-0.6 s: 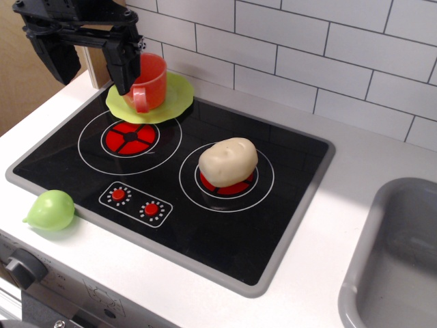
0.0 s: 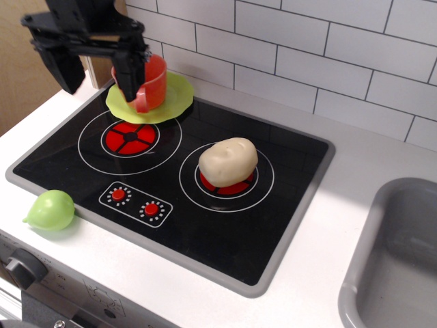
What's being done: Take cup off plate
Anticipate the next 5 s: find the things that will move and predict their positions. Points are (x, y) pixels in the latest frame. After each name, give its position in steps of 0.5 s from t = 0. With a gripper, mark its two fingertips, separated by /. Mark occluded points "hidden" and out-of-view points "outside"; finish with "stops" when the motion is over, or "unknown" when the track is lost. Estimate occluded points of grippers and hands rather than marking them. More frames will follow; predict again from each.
red cup: (141, 81) (141, 81) (141, 81) (142, 80) (143, 75) (134, 62) (125, 104) (135, 126) (145, 136) (140, 148) (139, 148)
black gripper: (73, 93)/(130, 100) (89, 98)/(145, 102) (104, 104)/(160, 103) (120, 108)/(162, 108) (130, 103)/(149, 103) (113, 92)/(132, 92) (88, 135)/(107, 138) (90, 158)/(107, 163) (99, 167)/(117, 174) (91, 175)/(118, 188) (80, 172)/(126, 192)

